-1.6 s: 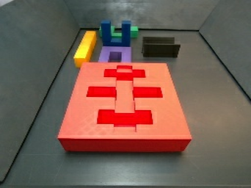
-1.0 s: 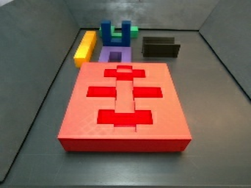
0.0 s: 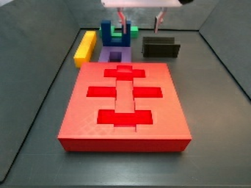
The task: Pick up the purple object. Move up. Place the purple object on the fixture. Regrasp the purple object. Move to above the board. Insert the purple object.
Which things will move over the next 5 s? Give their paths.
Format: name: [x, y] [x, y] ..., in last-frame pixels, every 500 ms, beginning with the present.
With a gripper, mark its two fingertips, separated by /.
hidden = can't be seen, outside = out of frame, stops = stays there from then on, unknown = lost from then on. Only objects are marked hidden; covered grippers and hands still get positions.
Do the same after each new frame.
purple U-shaped block: [115, 58] [115, 58] [115, 58] [115, 58] [115, 58] [115, 57] [113, 58] [113, 58] [112, 55] [117, 44] [128, 32]
gripper: [154, 31]/[126, 31] [153, 47]/[125, 47] [146, 55]/[119, 54] [141, 59]/[115, 58] [140, 62]/[114, 61] [131, 63]/[120, 63] [131, 63]/[119, 62] [129, 65]/[117, 64] [131, 61]/[119, 61] [132, 50]/[120, 50] [148, 35]/[134, 35]

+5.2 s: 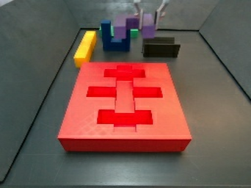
purple U-shaped block: [134, 26] [151, 23] [167, 19] [174, 11] [179, 7] [181, 5] [180, 7] [179, 10] [177, 17] [174, 26] [171, 31]
gripper: [156, 27]/[141, 27] [175, 14]/[159, 15] [191, 13]/[175, 14] [200, 4]/[184, 5] outside outside outside outside [199, 8]/[186, 7] [194, 21]/[182, 21] [190, 27]/[178, 27]

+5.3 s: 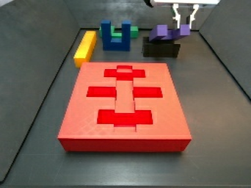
purple U-shaped block: [169, 33] [168, 33] [167, 35] [167, 37] [167, 40] stops
gripper: [189, 28]/[177, 28] [187, 28]/[176, 28] [186, 30]/[175, 30] [192, 30]/[167, 31] [195, 26]/[170, 26] [194, 26]/[170, 24] [194, 28]/[170, 25] [192, 30]/[169, 28] [190, 32]/[168, 31] [200, 33]/[175, 30] [212, 34]/[183, 32]

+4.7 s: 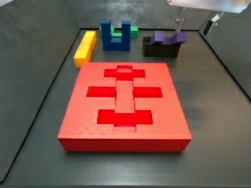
gripper: [205, 33]/[179, 31] [214, 38]/[185, 36] [215, 44]/[184, 42] [209, 44]/[179, 42] [197, 38]/[169, 34] [198, 36]/[170, 32] [208, 25]/[179, 24] [214, 18]/[184, 21] [206, 28]/[178, 32] [204, 25]/[177, 32] [202, 25]/[176, 32]

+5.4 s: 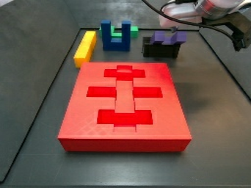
gripper: [200, 25]/[174, 29] [198, 27]/[172, 30] [197, 31]/[171, 32] [194, 35]/[169, 36] [192, 37]/[167, 38] [190, 36]/[165, 36] [189, 37]/[164, 37] [182, 37]/[170, 37] [181, 37]/[170, 37] [182, 37]/[171, 36] [183, 36]/[171, 35]

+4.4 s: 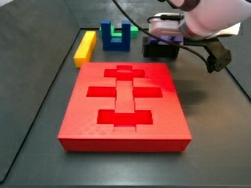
purple U-shaped block: [165, 38] hidden hidden hidden hidden [117, 0] [116, 0] [115, 0] [137, 22] [141, 60] [136, 86]
gripper: [182, 37]/[171, 36] [182, 37]/[171, 36] outside outside outside outside outside outside outside [177, 37]/[151, 40] [170, 67]/[145, 70]

